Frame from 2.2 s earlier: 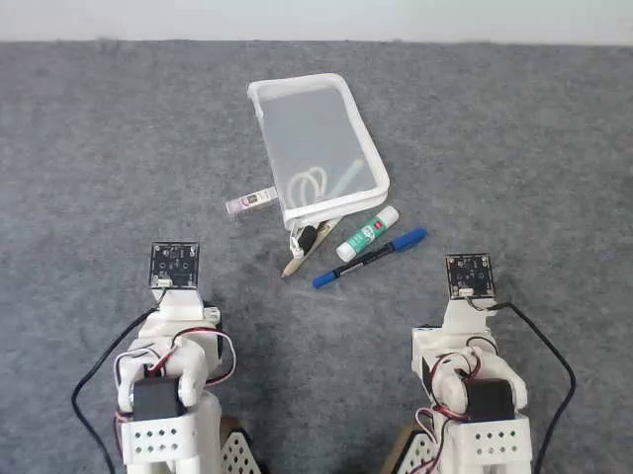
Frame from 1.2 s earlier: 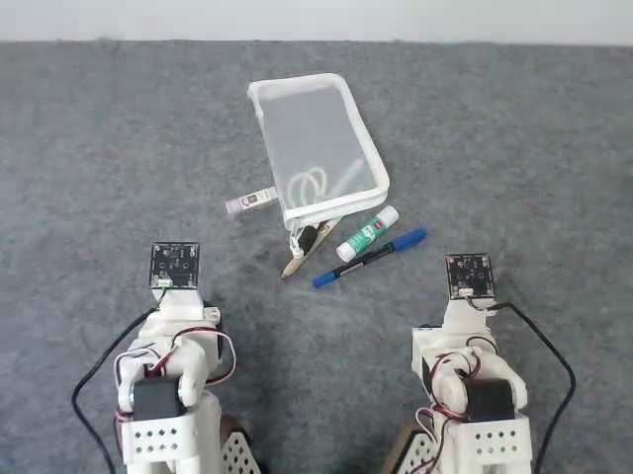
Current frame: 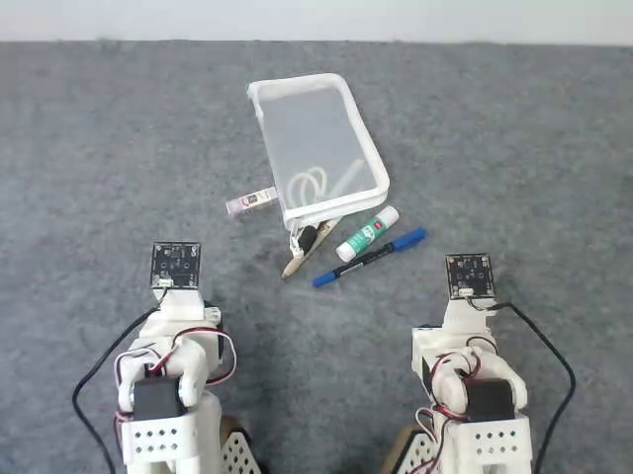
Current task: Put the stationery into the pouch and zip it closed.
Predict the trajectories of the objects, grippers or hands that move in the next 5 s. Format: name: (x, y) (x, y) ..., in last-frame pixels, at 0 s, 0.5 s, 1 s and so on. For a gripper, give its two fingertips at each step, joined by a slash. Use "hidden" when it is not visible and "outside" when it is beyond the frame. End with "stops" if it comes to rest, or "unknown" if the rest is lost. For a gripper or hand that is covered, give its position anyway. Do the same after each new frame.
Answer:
left gripper: (189, 299)/(201, 299) (187, 294)/(201, 294) (182, 290)/(199, 293) (179, 289)/(204, 291) (180, 289)/(215, 289) stops
right gripper: (442, 324)/(455, 322) (485, 273)/(500, 275) (467, 239)/(484, 238) (388, 214)/(413, 207) (334, 198)/(367, 189) (321, 202)/(359, 198) (307, 208)/(344, 206) (311, 211)/(334, 210) (322, 205)/(335, 205) (329, 196)/(340, 197) (351, 191)/(361, 193)

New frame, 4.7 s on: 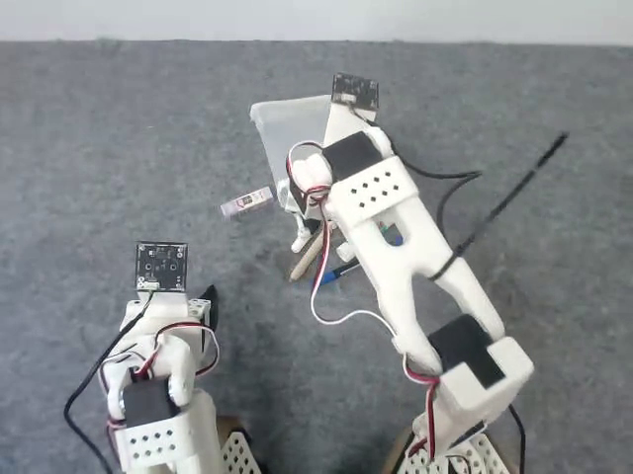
translucent white zipper pouch: (323, 154) (333, 152) (343, 155) (351, 162) stops
right gripper: (331, 193)/(342, 194) (363, 189)/(373, 193) (393, 193)/(403, 198) (410, 202)/(429, 205) (409, 213)/(443, 208) (402, 249)/(427, 223) (391, 261)/(408, 228) (388, 268)/(398, 232) (383, 263)/(396, 232) (380, 257)/(400, 229) (373, 259)/(393, 235)

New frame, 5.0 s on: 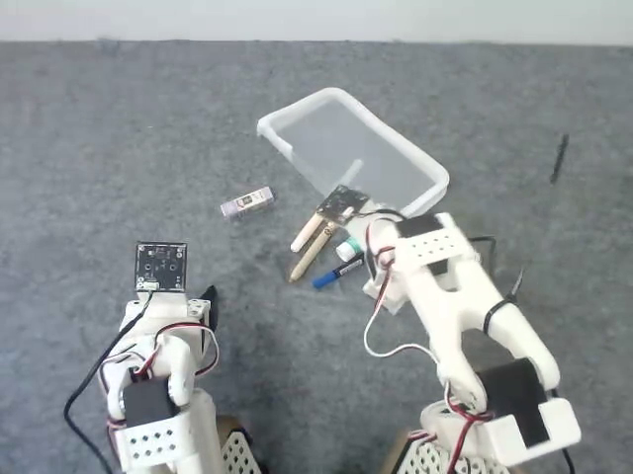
translucent white zipper pouch: (353, 162) (353, 162) (351, 161) (350, 161) (341, 177) (334, 189) (331, 193) (329, 193) (328, 193) (325, 190) (318, 187)
left gripper: (179, 285)/(214, 284) (179, 285)/(214, 284) (179, 285)/(214, 284) (175, 279)/(224, 277) (189, 258)/(261, 263) (219, 250)/(298, 265) (234, 245)/(313, 267) (238, 242)/(313, 265) (241, 242)/(311, 265) (234, 242)/(300, 258) (218, 239)/(280, 244)
right gripper: (373, 260)/(394, 235) (376, 256)/(390, 240) (376, 249)/(386, 239) (369, 236)/(378, 227) (344, 241)/(352, 231) (328, 255)/(336, 245) (321, 260)/(329, 251) (317, 260)/(325, 250) (314, 261)/(323, 250) (311, 267)/(321, 255) (308, 279)/(317, 267)

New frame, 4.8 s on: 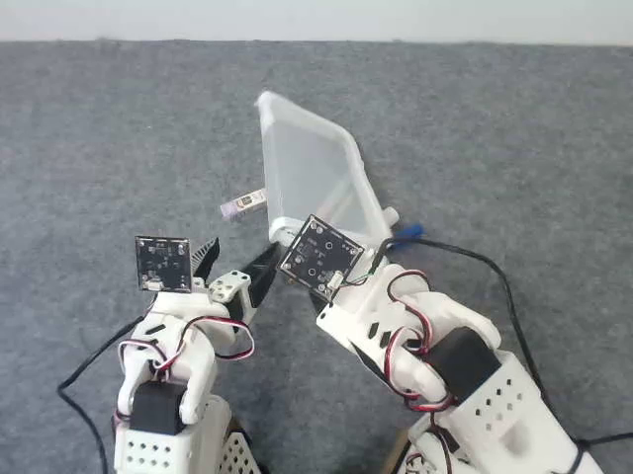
translucent white zipper pouch: (318, 185) (317, 190) (315, 196) (313, 200) (308, 202) (296, 204) (270, 207) (264, 206) (271, 209) (279, 214) (276, 217)
left gripper: (218, 238)/(280, 241) (218, 242)/(281, 249) (218, 246)/(282, 258) (216, 247)/(275, 260) (212, 247)/(255, 255) (203, 246)/(228, 249) (184, 245)/(195, 244) (182, 242)/(192, 241) (182, 242)/(208, 244) (186, 244)/(237, 250) (190, 243)/(235, 250)
right gripper: (309, 278)/(318, 267) (306, 280)/(315, 268) (304, 281)/(313, 270) (304, 281)/(313, 271) (306, 281)/(315, 271) (316, 276)/(325, 266) (344, 260)/(353, 250) (357, 256)/(365, 247) (356, 260)/(364, 251) (346, 269)/(354, 260) (340, 276)/(348, 266)

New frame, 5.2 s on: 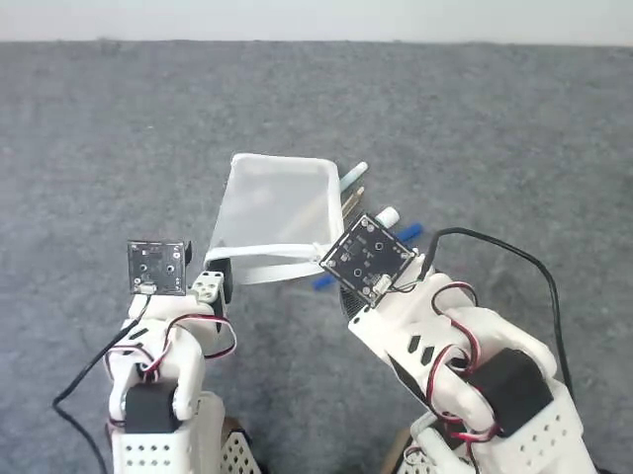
translucent white zipper pouch: (276, 217) (265, 222) (251, 223) (227, 213) (206, 206) (197, 205) stops
blue and black marker: (368, 257) (368, 257) (368, 257) (368, 257) (368, 257) (368, 257) (369, 259) (371, 260) (376, 277) (378, 281) (377, 284)
left gripper: (190, 241)/(228, 248) (190, 238)/(202, 241) (181, 236)/(192, 237) (154, 218)/(165, 218) (133, 205)/(144, 204) (122, 210)/(133, 207) stops
right gripper: (340, 276)/(348, 266) (344, 281)/(356, 266) (362, 275)/(383, 253) (383, 251)/(416, 234) (388, 232)/(428, 222) (398, 224)/(441, 222) (399, 227)/(438, 226) (400, 230)/(435, 230) (401, 238)/(433, 237) (398, 253)/(427, 250) (387, 257)/(414, 255)

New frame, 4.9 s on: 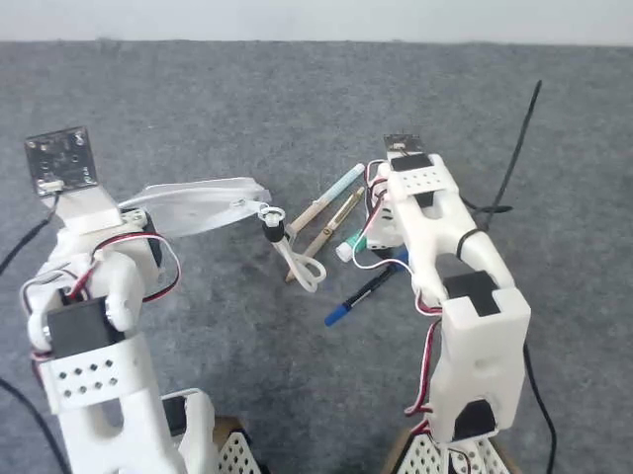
blue and black marker: (375, 282) (383, 290) (392, 298) (395, 297) (379, 259) (353, 225) (313, 194) (273, 163) (249, 148) (249, 157) (243, 165)
left gripper: (122, 210)/(133, 207) (122, 210)/(133, 207) (122, 210)/(133, 207) (120, 209)/(131, 206) (112, 200)/(123, 197) (110, 197)/(120, 194) (117, 200)/(127, 198) (123, 203)/(134, 201) stops
right gripper: (386, 258)/(413, 256) (391, 255)/(414, 254) (396, 253)/(415, 253) (398, 242)/(413, 243) (383, 199)/(401, 198) (357, 162)/(378, 159) (317, 135)/(338, 129) (276, 109)/(299, 100) (251, 99)/(274, 88) (250, 116)/(272, 103) (243, 129)/(264, 114)

